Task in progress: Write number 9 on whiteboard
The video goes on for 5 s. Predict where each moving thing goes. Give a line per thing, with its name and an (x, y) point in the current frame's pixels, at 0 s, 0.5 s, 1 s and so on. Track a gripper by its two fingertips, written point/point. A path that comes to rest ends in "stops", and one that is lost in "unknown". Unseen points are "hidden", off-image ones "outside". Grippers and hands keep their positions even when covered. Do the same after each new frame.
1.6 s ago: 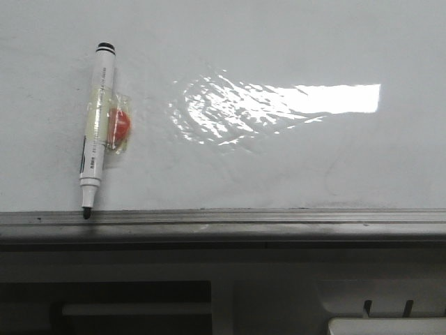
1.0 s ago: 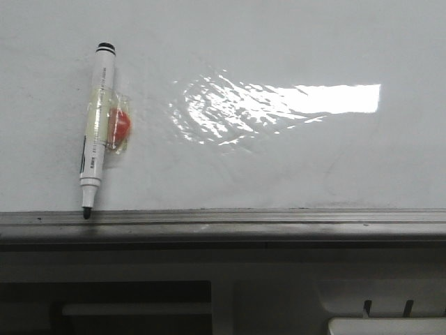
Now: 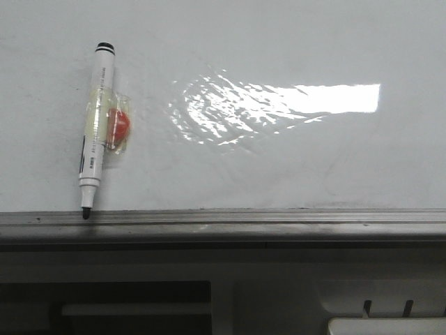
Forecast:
white marker with taped red magnet: (98, 128) (98, 128) (98, 128) (98, 128) (98, 128) (98, 128) (98, 128) (102, 128) (116, 124) (160, 107) (181, 105)
left gripper: outside outside outside outside outside outside (83, 127)/(59, 130) (113, 155)/(93, 149) (123, 167)/(104, 153) (153, 172)/(132, 151) (168, 175)/(146, 149)

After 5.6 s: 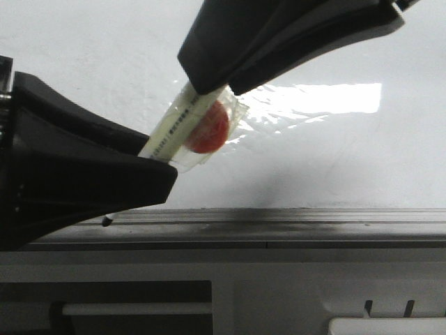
white marker with taped red magnet: (185, 114) (185, 108) (233, 0) (241, 0) (242, 2) (215, 13) (169, 31) (150, 37) (147, 40) (121, 79) (103, 109)
left gripper: (171, 186)/(149, 155) (174, 185)/(151, 151) outside outside outside outside (105, 27)/(73, 35) (128, 68)/(100, 59) (142, 104)/(118, 85) (122, 128)/(101, 121) (111, 144)/(90, 142)
right gripper: (190, 75)/(230, 82) (185, 72)/(220, 80) outside outside outside outside (164, 0)/(197, 1) (164, 0)/(197, 1) (161, 0)/(200, 1) outside outside

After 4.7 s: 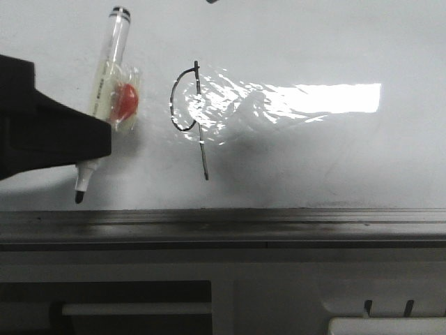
white marker with taped red magnet: (104, 103) (102, 113) (102, 121) stops
left gripper: (110, 140)/(91, 140) (111, 146)/(89, 144) (113, 149)/(85, 147) (105, 74)/(71, 96) outside outside outside outside outside outside outside

